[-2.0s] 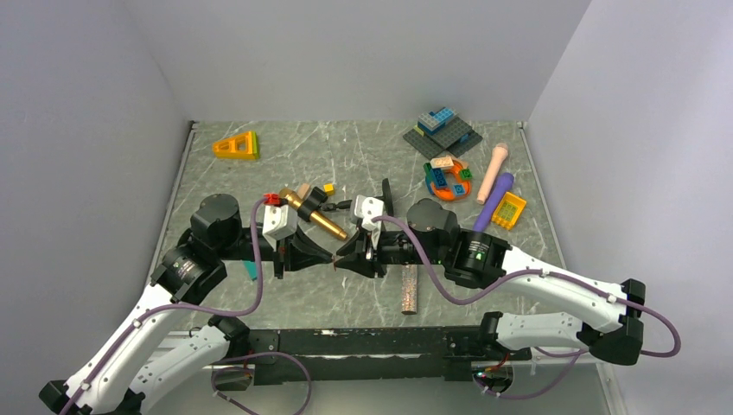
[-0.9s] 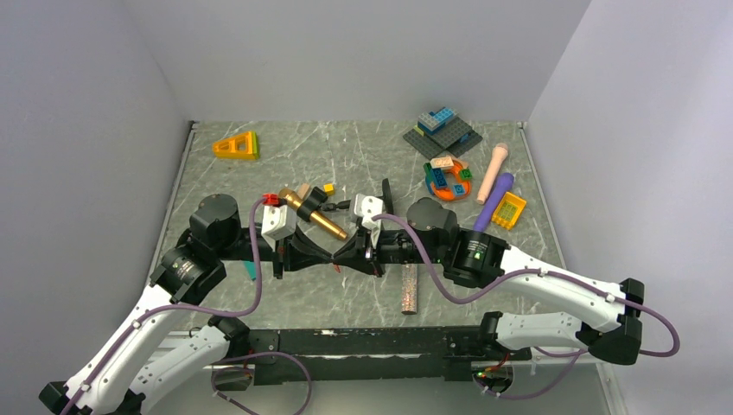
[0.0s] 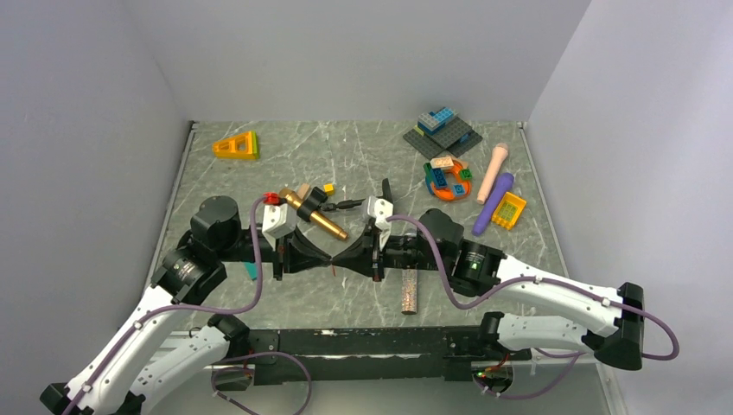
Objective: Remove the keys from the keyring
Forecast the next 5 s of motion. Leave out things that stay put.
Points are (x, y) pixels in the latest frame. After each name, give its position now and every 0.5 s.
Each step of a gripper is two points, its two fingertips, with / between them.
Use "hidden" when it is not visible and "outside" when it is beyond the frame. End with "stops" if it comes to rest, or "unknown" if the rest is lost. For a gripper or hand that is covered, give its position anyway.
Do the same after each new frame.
red key tag with keyring: (333, 268) (330, 264) (328, 252) (327, 240) (323, 228) (323, 222) (325, 228) (327, 234) (335, 240) (341, 250) (343, 255)
robot's left gripper: (331, 260)/(331, 260) (327, 254)/(327, 254) (331, 243)/(331, 243) (329, 226)/(329, 226) (324, 211)/(324, 211) (324, 204)/(324, 204) (323, 213)/(323, 213) (321, 214)/(321, 214) (333, 226)/(333, 226) (339, 234)/(339, 234) (341, 241)/(341, 241)
robot's right gripper: (332, 261)/(332, 260) (327, 255)/(327, 254) (333, 246)/(333, 246) (330, 230)/(330, 229) (326, 216)/(326, 215) (326, 209)/(326, 208) (324, 216)/(324, 216) (319, 218)/(321, 215) (333, 247)/(346, 209) (347, 254)/(354, 229) (358, 245)/(361, 227)

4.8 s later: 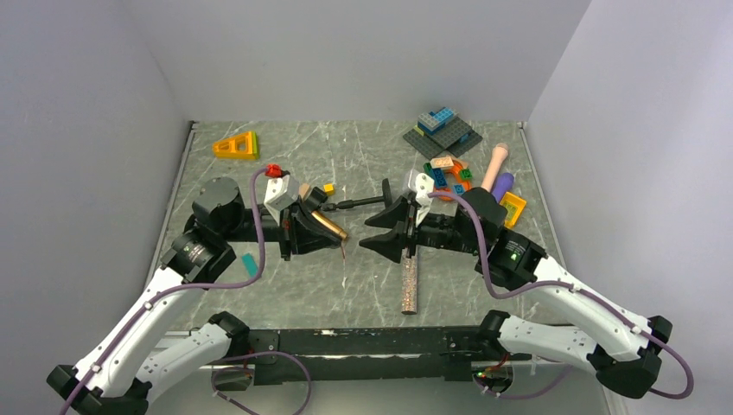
red key tag with keyring: (344, 255) (343, 255) (343, 255) (342, 254) (342, 252) (341, 252) (336, 251) (333, 248) (332, 245) stops
robot's right gripper: (359, 241)/(365, 223) (351, 249)/(353, 233) (346, 243)/(347, 232) (344, 243)/(345, 235) (341, 241)/(341, 238) (341, 243)/(342, 242) (337, 241)/(337, 240) (336, 237)/(336, 237) (334, 234)/(334, 234) (335, 248)/(332, 223) (334, 238)/(339, 206)

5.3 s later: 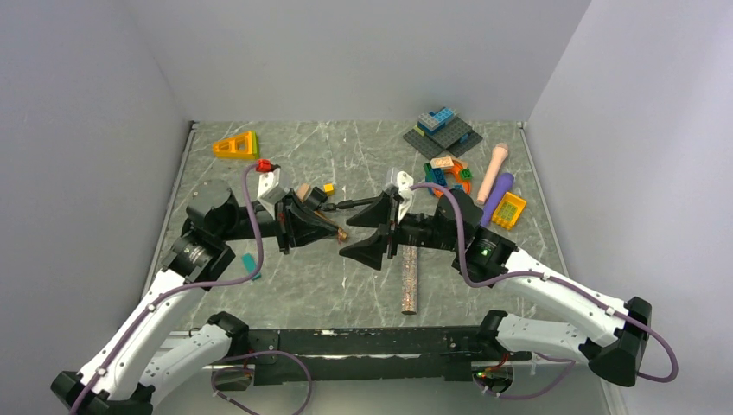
red key tag with keyring: (339, 241) (340, 245) (340, 246) (333, 246) (329, 246) (326, 248) (323, 243) (325, 244) (328, 247) (336, 251) (347, 255)
robot's left gripper: (336, 230)/(336, 230) (338, 232)/(338, 232) (338, 232)/(338, 232) (337, 231)/(337, 231) (337, 231)/(337, 231) (335, 232)/(335, 232) (332, 228)/(332, 228) (330, 225)/(330, 225) (323, 216)/(323, 216) (307, 213)/(307, 213) (287, 245)/(287, 245)
robot's right gripper: (339, 249)/(346, 222) (341, 243)/(345, 226) (336, 237)/(338, 229) (335, 236)/(336, 235) (334, 237)/(334, 235) (332, 237)/(332, 237) (332, 234)/(332, 234) (336, 230)/(336, 230) (336, 231)/(336, 231) (345, 244)/(345, 243) (357, 245)/(357, 244)

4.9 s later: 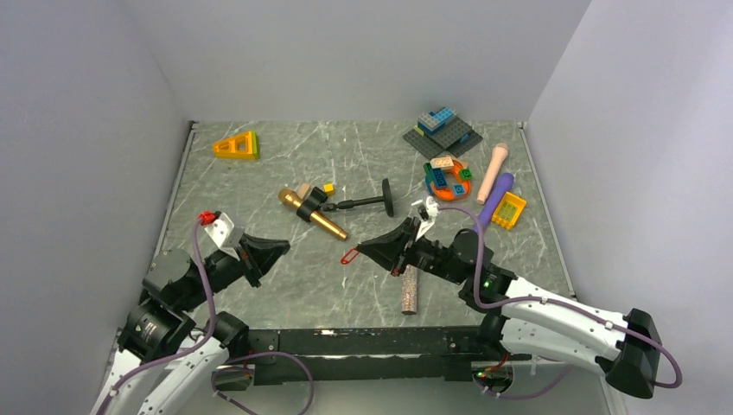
red key tag with keyring: (349, 256) (333, 251) (314, 234) (314, 244) (315, 248) (315, 249) (315, 249) (315, 249) (315, 249) hidden (315, 249)
robot's left gripper: (288, 243)/(288, 243) (281, 252)/(281, 252) (275, 252)/(275, 252) (275, 252)/(275, 252) (275, 252)/(275, 252) (276, 251)/(276, 251) (280, 250)/(280, 250) (304, 263)/(304, 263) (316, 256)/(324, 258) (304, 238)/(328, 249) (263, 235)/(293, 248)
robot's right gripper: (357, 245)/(358, 244) (339, 241)/(339, 241) (320, 224)/(320, 224) (302, 229)/(321, 228) (308, 216)/(330, 212) (370, 224)/(398, 217) (440, 224)/(472, 229) (444, 230)/(477, 237) (445, 231)/(478, 238) (445, 231)/(478, 238) (437, 234)/(471, 238)

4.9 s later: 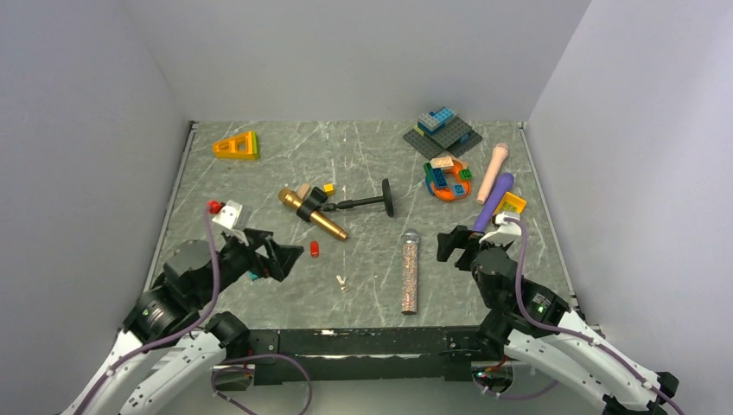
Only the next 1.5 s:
robot's left gripper: (273, 234)/(301, 247) (244, 242)/(278, 252) stops

